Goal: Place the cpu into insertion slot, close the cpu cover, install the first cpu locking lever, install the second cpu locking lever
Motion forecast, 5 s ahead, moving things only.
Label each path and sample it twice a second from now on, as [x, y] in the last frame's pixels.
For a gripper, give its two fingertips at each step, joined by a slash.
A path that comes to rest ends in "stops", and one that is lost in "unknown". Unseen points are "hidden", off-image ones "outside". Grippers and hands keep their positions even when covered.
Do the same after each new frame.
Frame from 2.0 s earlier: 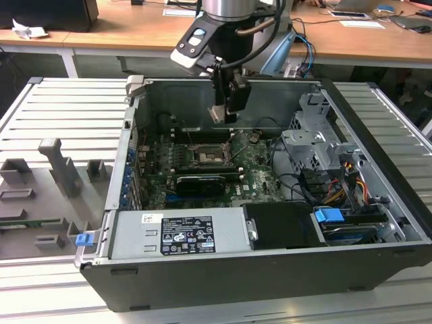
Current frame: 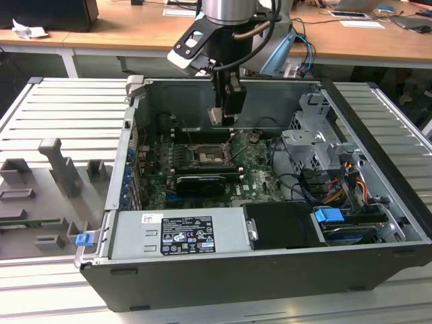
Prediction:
square silver CPU: [220, 115] [220, 116] [220, 117] [219, 117] [219, 120] [218, 123] [217, 126] [217, 129] [217, 131] [217, 134] [217, 135]
gripper: [228, 127]/[222, 112] [227, 128]/[222, 113] [227, 128]/[222, 113] [226, 129]/[222, 114] [225, 130]/[222, 115] [224, 133]/[221, 118] [224, 137]/[220, 122] [223, 140]/[220, 125] [223, 143]/[220, 128] [223, 145]/[220, 130] [222, 147]/[219, 131]

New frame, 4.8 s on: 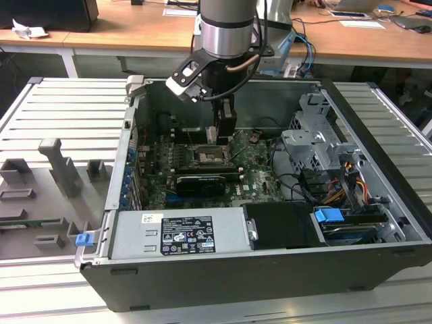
square silver CPU: [217, 135] [216, 136] [216, 136] [216, 138] [215, 139] [215, 140] [215, 141] [215, 142] stops
gripper: [223, 146]/[219, 131] [222, 147]/[219, 132] [222, 148]/[219, 133] [222, 149]/[219, 134] [222, 151]/[219, 136] [221, 153]/[219, 137] [221, 153]/[218, 138] [221, 154]/[218, 139] stops

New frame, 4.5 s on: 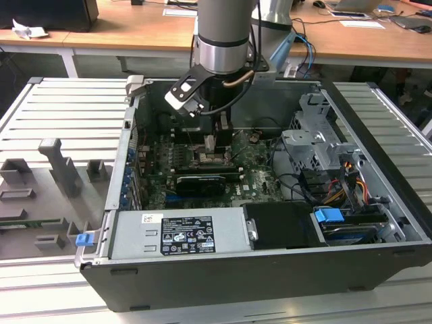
square silver CPU: [214, 143] [213, 145] [213, 146] [212, 146] [212, 147] [212, 148] [211, 148] [210, 149] stops
gripper: [220, 155]/[217, 140] [219, 156]/[217, 141] [219, 157]/[216, 142] [219, 158]/[216, 143] [218, 158]/[216, 143] [218, 159]/[215, 144] [216, 160]/[214, 145] [214, 161]/[212, 146] stops

